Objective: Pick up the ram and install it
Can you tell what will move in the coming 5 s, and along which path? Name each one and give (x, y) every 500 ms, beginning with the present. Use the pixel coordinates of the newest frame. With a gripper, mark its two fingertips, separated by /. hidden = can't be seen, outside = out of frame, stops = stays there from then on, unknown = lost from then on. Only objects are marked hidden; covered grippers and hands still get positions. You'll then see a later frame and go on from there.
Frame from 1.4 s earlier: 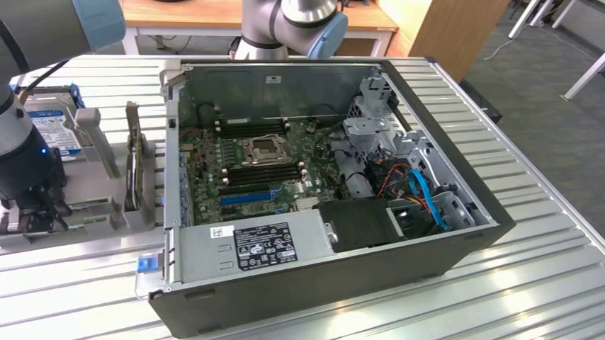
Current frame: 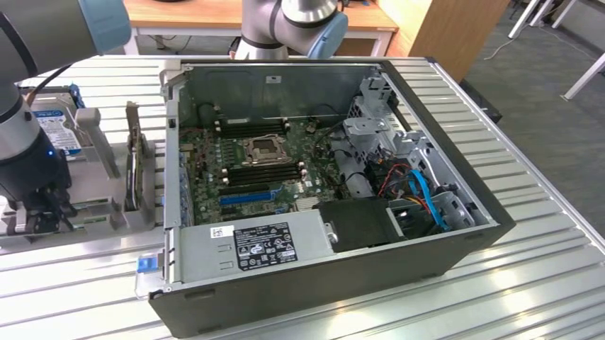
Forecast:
black robot gripper: (50, 234)/(73, 229) (51, 234)/(73, 229) (52, 234)/(74, 229) (52, 234)/(74, 228) (53, 233)/(75, 228) (53, 233)/(75, 228) (54, 233)/(75, 227) (58, 232)/(74, 227) (61, 231)/(74, 227) (64, 230)/(73, 227) (67, 229)/(72, 227)

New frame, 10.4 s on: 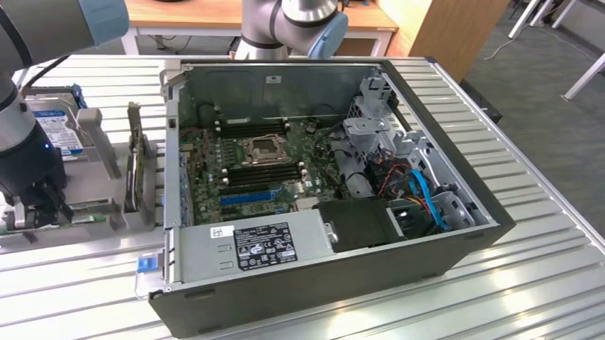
green RAM stick: (51, 225) (48, 221) (45, 216) (42, 212) (38, 207) (34, 201) (30, 196) (25, 190) (21, 184) (16, 178) (11, 170)
black robot gripper: (63, 226)/(68, 223) (60, 221)/(65, 218) (57, 216)/(61, 213) (53, 212)/(58, 209) (49, 206)/(54, 203) (44, 201)/(49, 198) (39, 195)/(44, 192) (34, 189)/(40, 186) (29, 183)/(35, 180) (23, 176)/(29, 173) (17, 167)/(23, 165)

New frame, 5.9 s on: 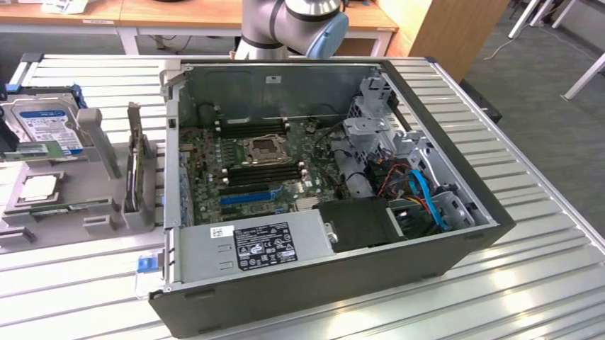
green RAM stick: (1, 155) (0, 149) (0, 144) (0, 142) (0, 142) (1, 142) (6, 142) (16, 141) (26, 140) (36, 139) (50, 138)
black robot gripper: (6, 152)/(11, 149) (2, 147)/(8, 144) (0, 142)/(5, 139) (0, 140)/(3, 137) (0, 139)/(4, 136) (7, 138)/(11, 135) (17, 138)/(22, 135) (28, 137)/(33, 134) (39, 137)/(44, 134) (50, 136)/(55, 133) (65, 135)/(70, 132)

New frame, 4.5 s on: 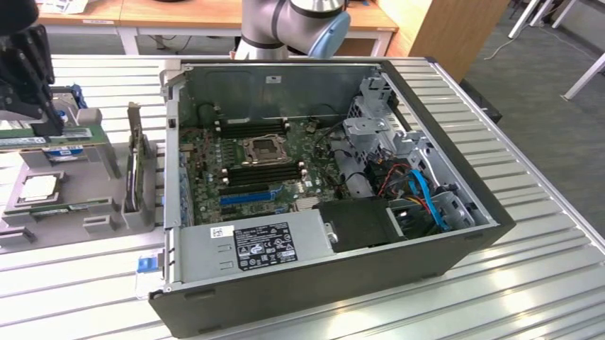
green RAM stick: (36, 139) (50, 138) (64, 137) (78, 136) (93, 135) (109, 133) (124, 132) (139, 132) (154, 130) (169, 129) (185, 129)
black robot gripper: (50, 136)/(55, 133) (65, 135)/(70, 132) (81, 134)/(84, 131) (96, 134)/(99, 130) (111, 133)/(114, 129) (126, 131)/(129, 128) (141, 131)/(143, 127) (157, 130)/(158, 126) (172, 128)/(173, 126) (187, 128)/(188, 125) (203, 127)/(202, 124)

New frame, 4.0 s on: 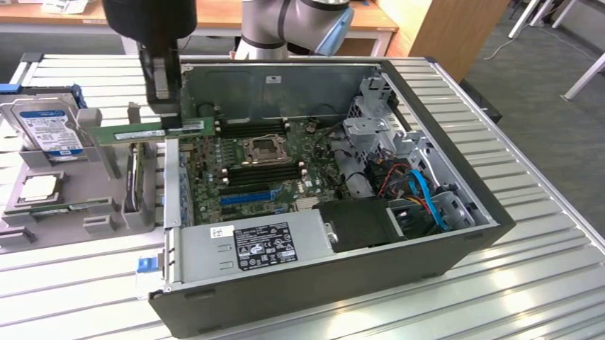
green RAM stick: (154, 130) (169, 129) (185, 129) (200, 128) (215, 127) (229, 126) (237, 126) stops
black robot gripper: (172, 128)/(173, 126) (187, 128)/(188, 125) (203, 127)/(202, 124) (218, 126)/(217, 123) (233, 125)/(232, 122) (247, 124)/(245, 121) (255, 123)/(254, 120) stops

